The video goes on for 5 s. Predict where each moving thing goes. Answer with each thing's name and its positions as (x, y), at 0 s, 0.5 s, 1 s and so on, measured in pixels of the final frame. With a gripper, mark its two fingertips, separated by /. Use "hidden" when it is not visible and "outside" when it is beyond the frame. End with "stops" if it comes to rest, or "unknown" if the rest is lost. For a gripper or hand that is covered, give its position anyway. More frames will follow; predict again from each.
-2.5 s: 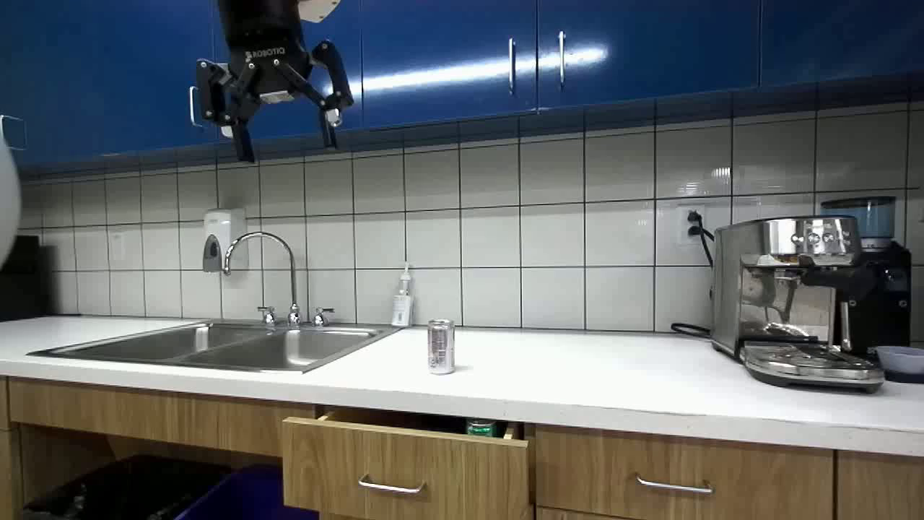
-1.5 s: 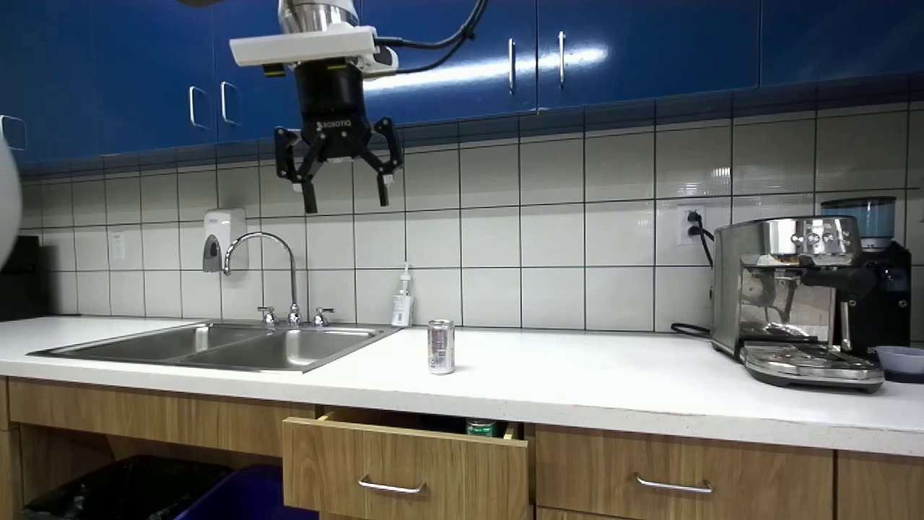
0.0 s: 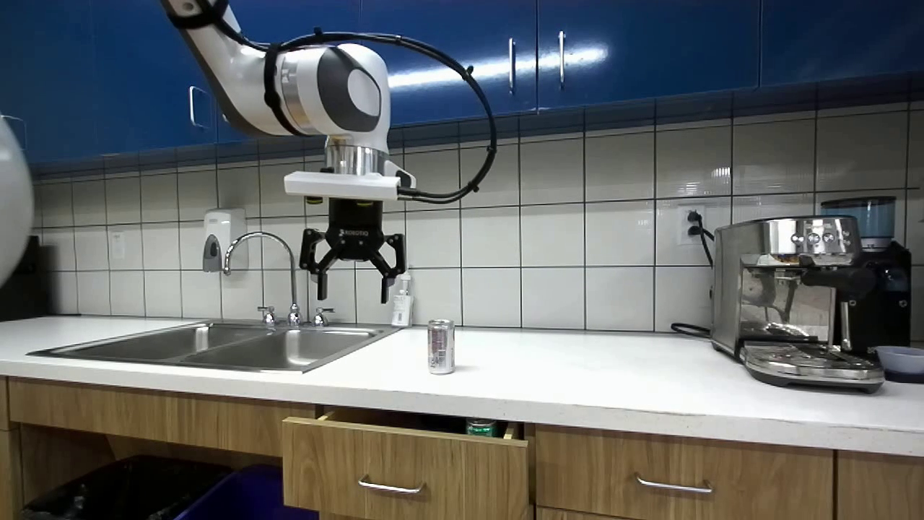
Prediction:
gripper: (384, 302)/(325, 300) (385, 323)/(330, 320) (384, 343)/(331, 341) (385, 345)/(332, 343) (385, 347)/(333, 344) (395, 366)/(344, 363) (396, 384)/(347, 381) (399, 397)/(350, 395) (399, 406)/(351, 405) (399, 412)/(351, 410) (401, 414)/(354, 413)

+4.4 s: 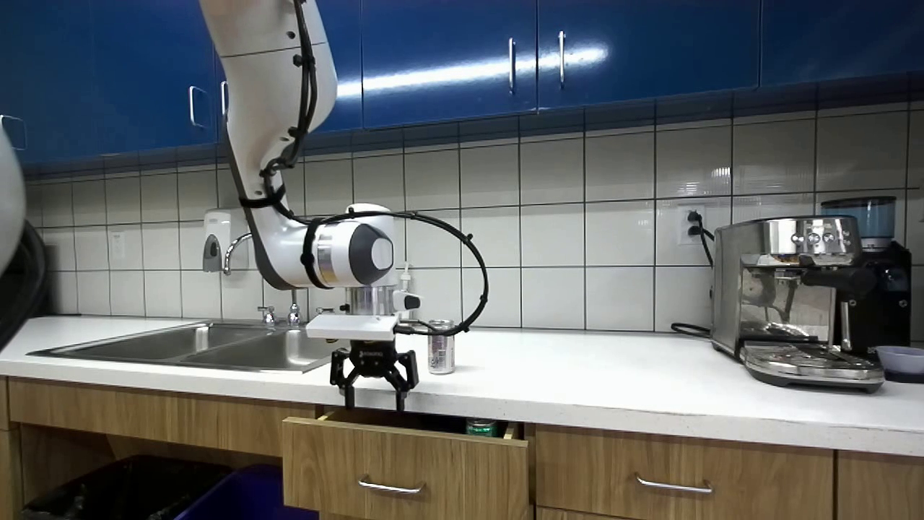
green soda can: (481, 441) (481, 441) (481, 441) (481, 441) (481, 441) (481, 441) (480, 441) (479, 443) (478, 447) (475, 451) (471, 459)
gripper: (399, 411)/(351, 410) (401, 414)/(354, 412) (402, 417)/(355, 416) (399, 420)/(353, 419) (396, 426)/(350, 425) (394, 430)/(348, 428) (392, 433)/(346, 430) (389, 436)/(343, 432) (384, 440)/(337, 436) (376, 447)/(328, 442) (366, 455)/(315, 449)

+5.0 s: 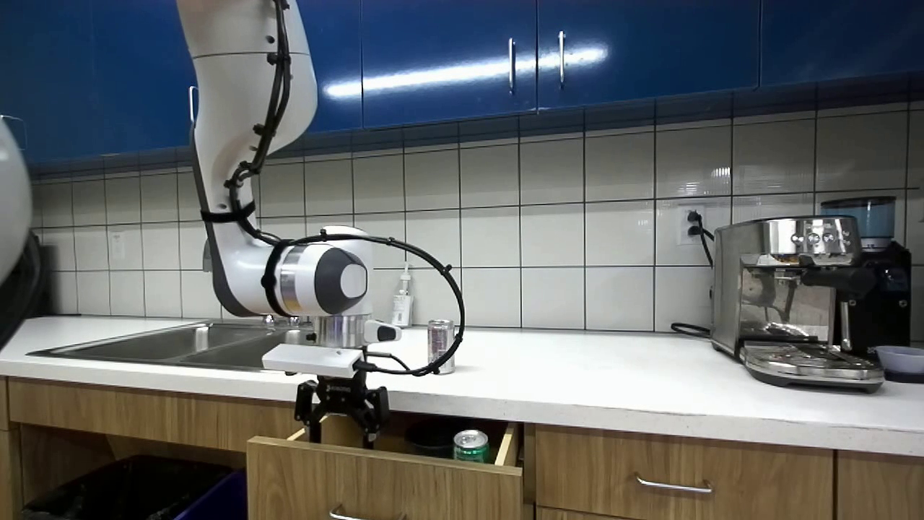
green soda can: (471, 459) (466, 469) (463, 475) stops
black bowl: (437, 442) (431, 450) (428, 455) stops
gripper: (366, 455)/(315, 449) (344, 464)/(292, 457) (332, 470)/(281, 461) (328, 463)/(279, 453) (332, 432)/(285, 422) (354, 406)/(308, 396) (386, 385)/(341, 377) (412, 361)/(368, 355) (431, 346)/(389, 342) (444, 337)/(403, 333) (452, 328)/(413, 325)

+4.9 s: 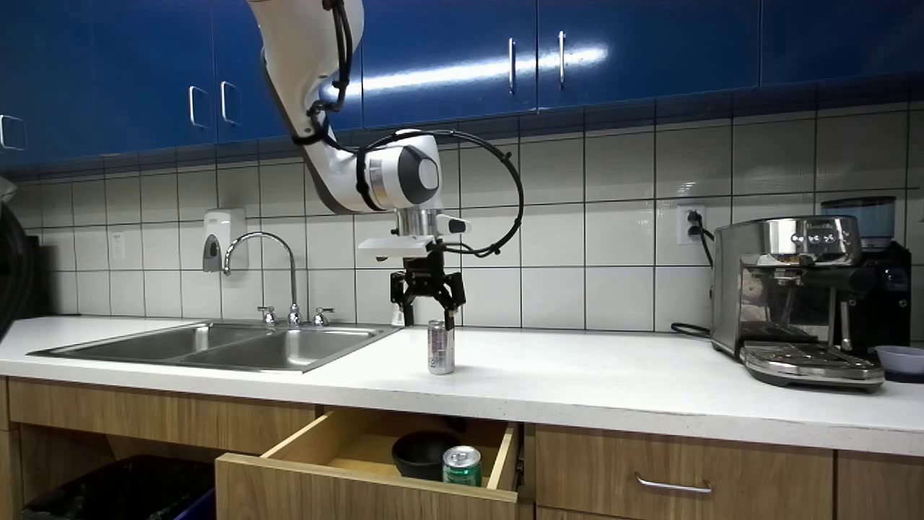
silver soda can: (440, 347) (440, 347) (440, 347) (440, 347) (440, 347) (440, 347) (440, 347) (439, 347) (438, 343) (428, 338) (407, 340)
gripper: (449, 329)/(410, 326) (459, 324)/(421, 322) (464, 320)/(426, 319) (464, 322)/(427, 321) (462, 328)/(425, 327) (460, 336)/(423, 334) (459, 340)/(422, 339) (453, 344)/(428, 343) (452, 342)/(427, 341) (444, 333)/(418, 332) (423, 336)/(395, 335)

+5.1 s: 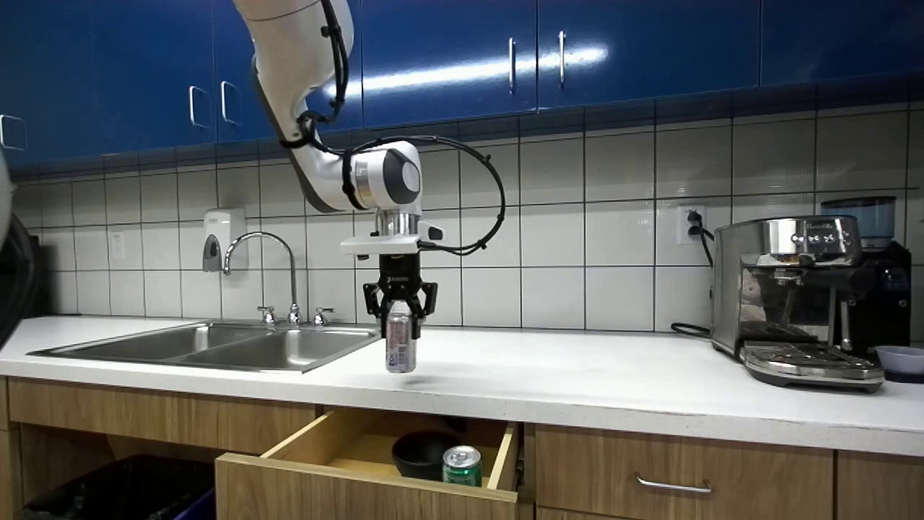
silver soda can: (400, 342) (379, 356) (367, 371) (356, 385) (346, 399) (344, 411) (345, 425) (344, 442) (344, 454) (344, 460) (344, 462)
gripper: (416, 339)/(387, 339) (396, 353)/(366, 352) (385, 366)/(353, 366) (375, 378)/(342, 378) (367, 392)/(332, 392) (363, 404)/(328, 404) (365, 419)/(329, 422) (364, 437)/(328, 439) (363, 448)/(327, 451) (363, 455)/(327, 458) (363, 460)/(326, 462)

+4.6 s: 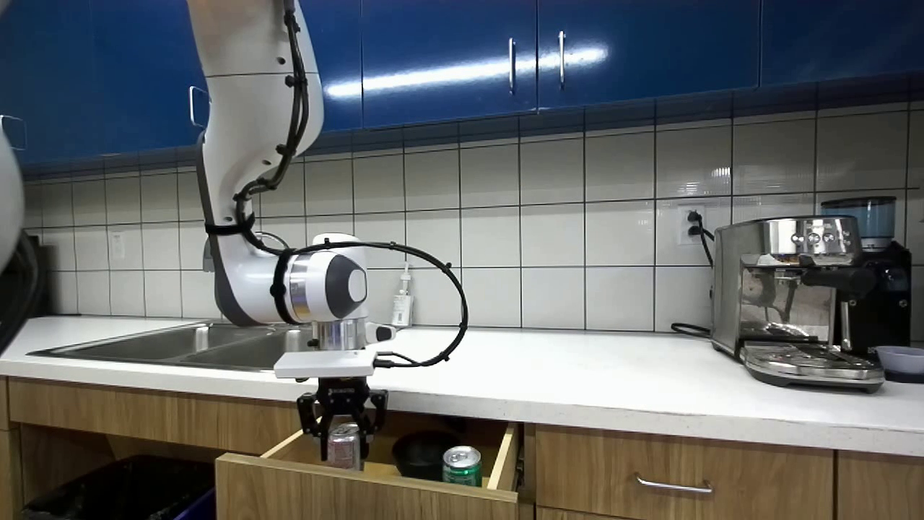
gripper: (363, 456)/(327, 458) (365, 458)/(324, 461) (371, 453)/(318, 456) (372, 434)/(319, 438) (368, 419)/(315, 422) (368, 420)/(315, 423) (366, 423)/(313, 425) (362, 416)/(307, 418) (353, 418)/(296, 418) (341, 433)/(281, 431) (330, 454)/(268, 451)

